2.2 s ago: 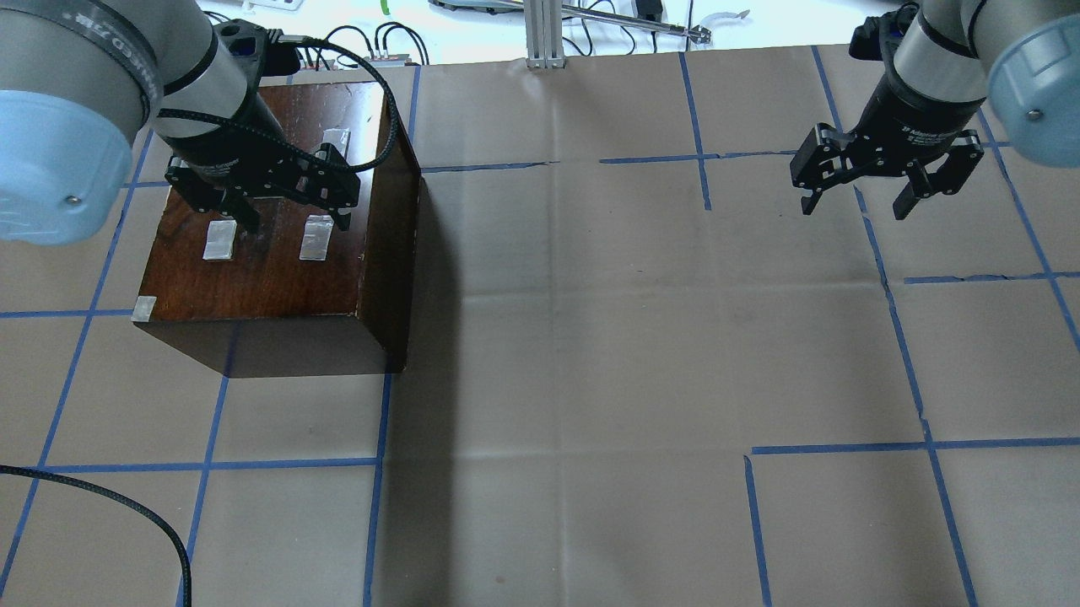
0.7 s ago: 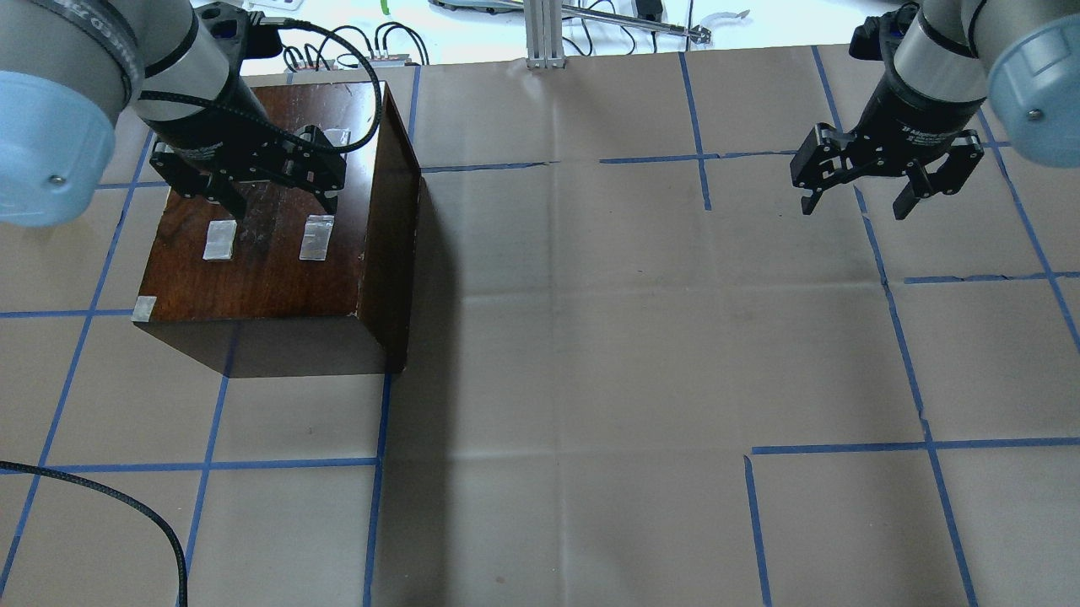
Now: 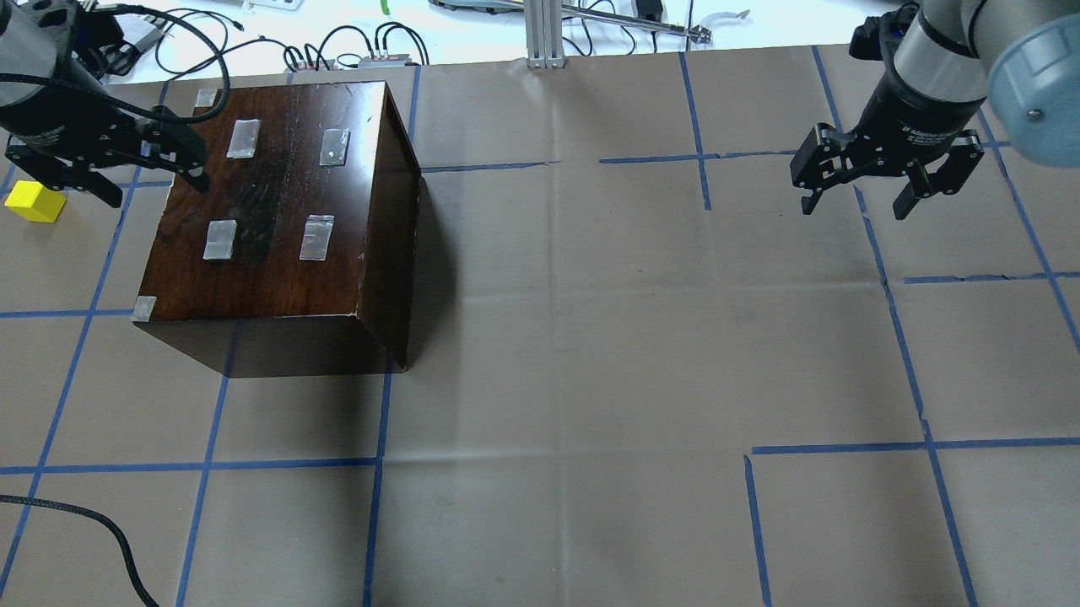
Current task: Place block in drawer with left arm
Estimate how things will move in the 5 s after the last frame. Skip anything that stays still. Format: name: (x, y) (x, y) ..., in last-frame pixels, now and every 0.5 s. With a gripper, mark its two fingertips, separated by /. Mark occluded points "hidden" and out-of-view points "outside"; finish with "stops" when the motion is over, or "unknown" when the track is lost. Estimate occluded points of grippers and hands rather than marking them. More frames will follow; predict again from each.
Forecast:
light wooden drawer: hidden hidden hidden hidden hidden hidden hidden hidden (228, 226) (201, 227) (174, 227)
robot's left gripper: (124, 200)/(204, 186) (75, 189)/(143, 175) (56, 200)/(109, 184) (72, 215)/(118, 198) (99, 224)/(142, 208) (127, 226)/(169, 212) (139, 229)/(180, 216) (139, 228)/(180, 216) (124, 229)/(165, 216) (92, 238)/(134, 224) (54, 237)/(96, 223)

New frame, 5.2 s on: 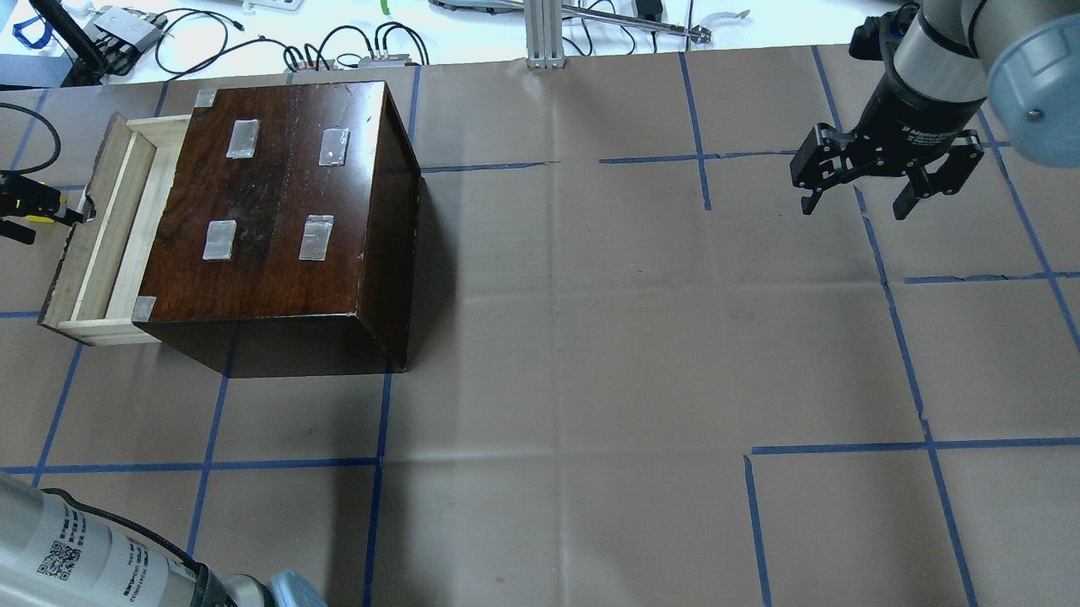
yellow block: (35, 201) (35, 201) (35, 201) (35, 201) (35, 201) (35, 201) (35, 201) (32, 199) (19, 191) (2, 187) hidden
robot's left gripper: (38, 238)/(81, 223) outside/(47, 213) outside/(3, 196) outside outside outside/(10, 170) (1, 199)/(46, 195) (14, 204)/(50, 201) (8, 198)/(34, 196) outside/(3, 189) outside

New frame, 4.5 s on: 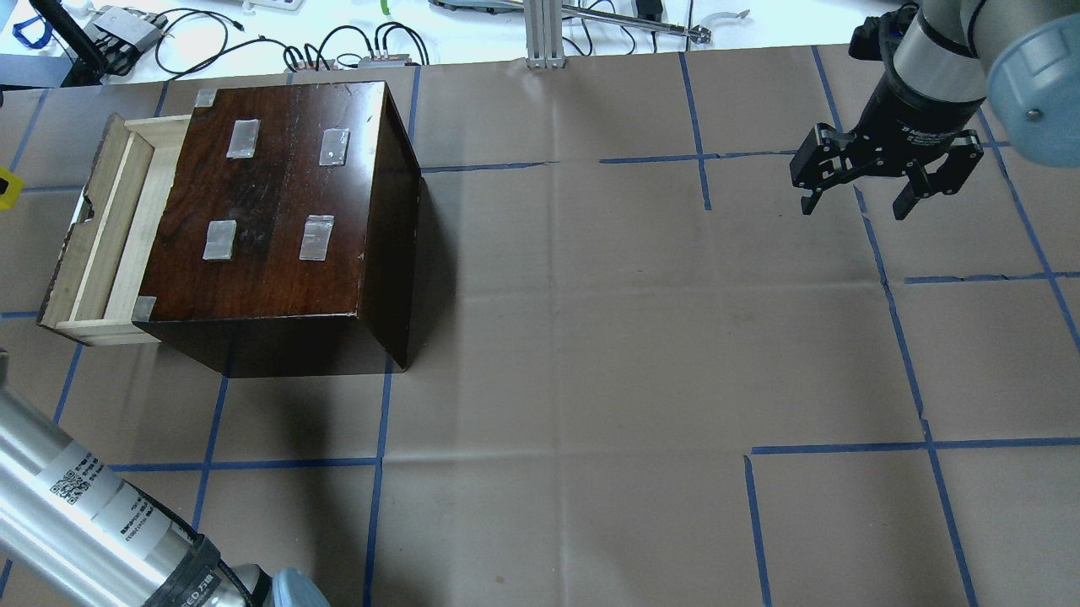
yellow block: (2, 187) hidden (20, 191) (76, 205) (121, 219) (127, 234) (132, 245) stops
robot's left gripper: outside/(3, 189) outside outside/(31, 190) (73, 209)/(110, 199) (112, 228)/(148, 220) (109, 239)/(146, 233) (98, 236)/(149, 228) (65, 219)/(132, 209) (73, 212)/(150, 195) (159, 212)/(240, 190) (236, 225)/(318, 208)

